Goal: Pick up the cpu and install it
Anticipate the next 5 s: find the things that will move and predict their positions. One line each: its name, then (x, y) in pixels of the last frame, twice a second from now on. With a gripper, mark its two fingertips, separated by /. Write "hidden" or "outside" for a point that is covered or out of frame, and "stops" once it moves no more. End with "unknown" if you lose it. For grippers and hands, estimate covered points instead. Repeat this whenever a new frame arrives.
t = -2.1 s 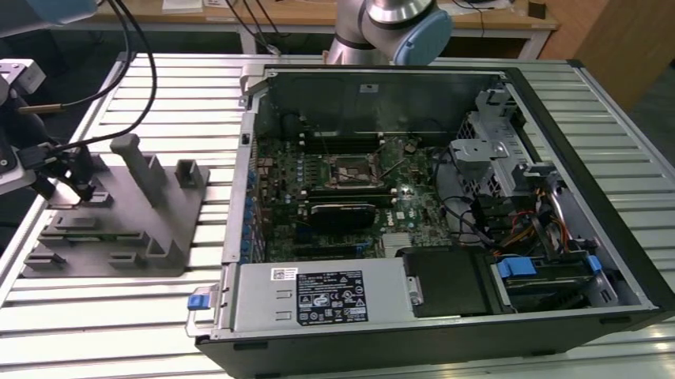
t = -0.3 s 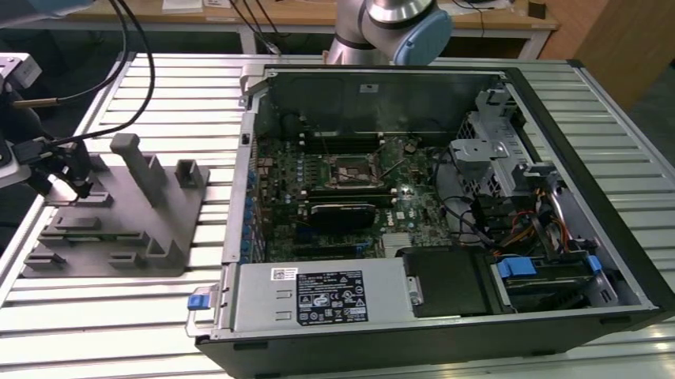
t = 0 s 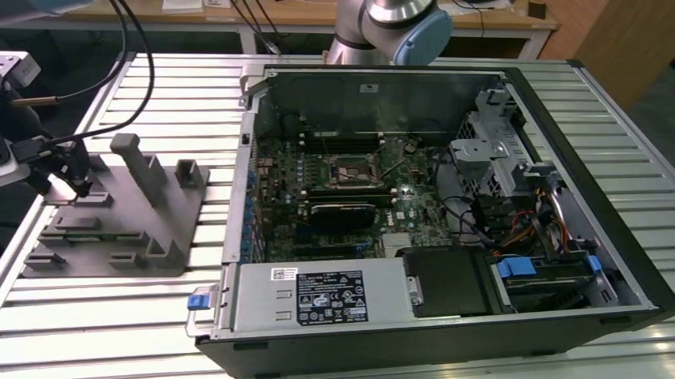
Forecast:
silver square CPU: (61, 191) (58, 189) (55, 186) (52, 184) (48, 181) (44, 177) (41, 173) (38, 170) (34, 166) (29, 161) (24, 157)
gripper: (84, 190)/(53, 190) (82, 188)/(51, 188) (80, 186)/(48, 185) (78, 183)/(46, 183) (75, 180)/(43, 180) (71, 175)/(39, 175) (68, 172)/(35, 172) (65, 168)/(32, 168) (62, 164)/(28, 164) (57, 159)/(23, 159) (54, 155)/(19, 155)

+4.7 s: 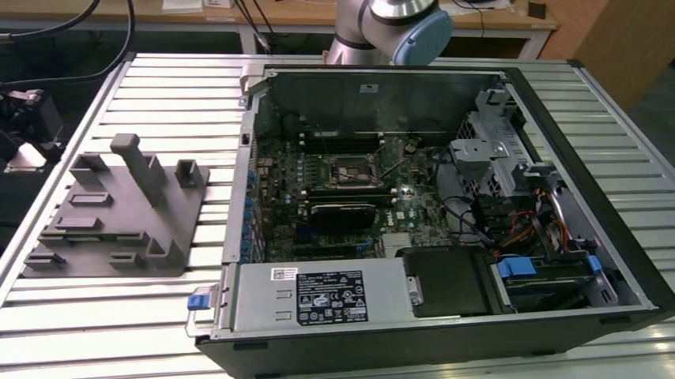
silver square CPU: (26, 159) (22, 155) (19, 152) (16, 148) (13, 146) (10, 142) (6, 138) (3, 134) (0, 131) stops
gripper: (56, 157)/(21, 157) (53, 154)/(18, 154) (50, 150)/(14, 150) (47, 147)/(11, 147) (45, 145)/(9, 145) (42, 142)/(6, 141) (39, 138)/(3, 138) (37, 135)/outside (33, 131)/outside (32, 129)/outside (29, 127)/outside

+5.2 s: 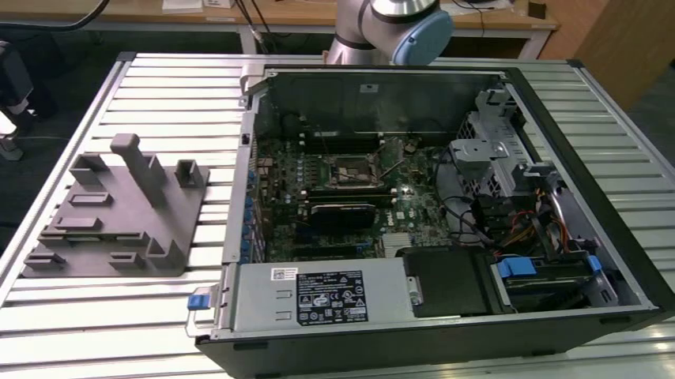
silver square CPU: (0, 125) (0, 123) (0, 119) hidden hidden (0, 111) (0, 109) stops
gripper: (28, 125)/outside (25, 122)/outside (21, 117)/outside (16, 111)/outside (15, 109)/outside (15, 109)/outside (18, 109)/outside (22, 109)/outside (27, 109)/outside (33, 109)/outside (38, 109)/outside

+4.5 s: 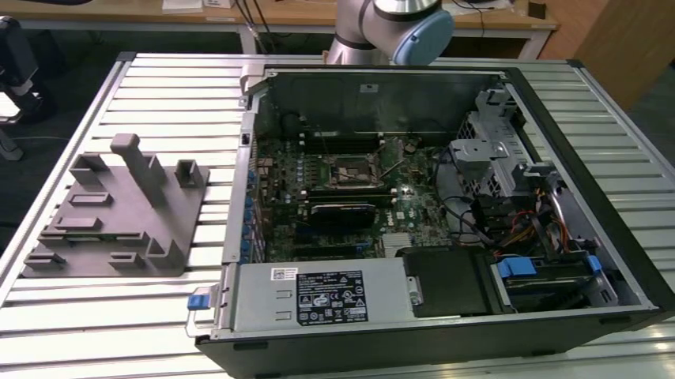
silver square CPU: (0, 107) (5, 107) (10, 107) (15, 107) (20, 107) (26, 107) (32, 107) (37, 107) (42, 107) (46, 107) (51, 107)
gripper: (33, 109)/outside (38, 109)/outside (43, 108)/(3, 108) (49, 108)/(9, 108) (54, 108)/(14, 108) (60, 108)/(20, 108) (65, 108)/(25, 108) (69, 108)/(30, 107) (74, 108)/(35, 107) (79, 108)/(39, 107) (83, 108)/(43, 107)

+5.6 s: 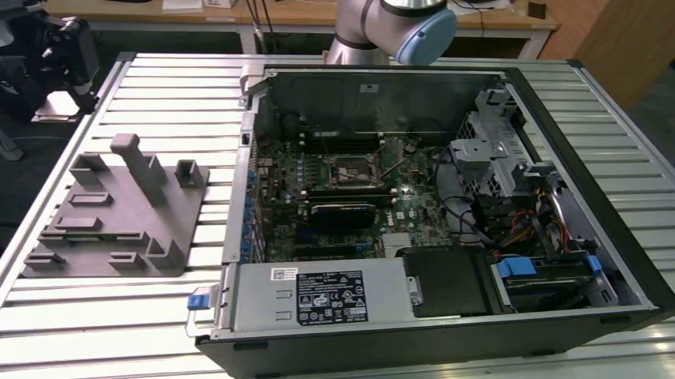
silver square CPU: (57, 107) (63, 107) (69, 107) (75, 106) (81, 106) (87, 106) (92, 106) (98, 106) (103, 106) (109, 106) (115, 105)
gripper: (88, 108)/(49, 107) (94, 108)/(54, 107) (99, 108)/(60, 107) (105, 107)/(66, 107) (111, 107)/(72, 107) (116, 107)/(77, 107) (121, 107)/(82, 107) (126, 107)/(87, 107) (131, 107)/(92, 107) (136, 107)/(97, 106) (141, 107)/(102, 106)

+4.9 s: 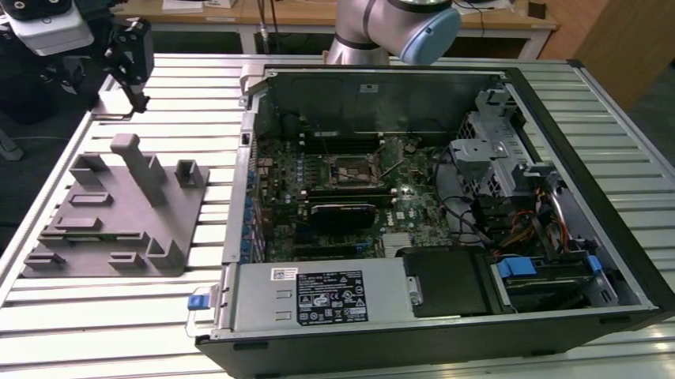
silver square CPU: (113, 105) (122, 105) (130, 105) (139, 104) (149, 104) (158, 104) (166, 103) (172, 103) (179, 103) (187, 103) (196, 103)
gripper: (140, 107)/(101, 106) (147, 107)/(108, 106) (155, 106)/(116, 106) (164, 106)/(126, 106) (176, 106)/(138, 106) (184, 106)/(145, 106) (190, 106)/(152, 105) (196, 106)/(158, 105) (204, 105)/(166, 105) (212, 105)/(174, 105) (220, 105)/(182, 105)

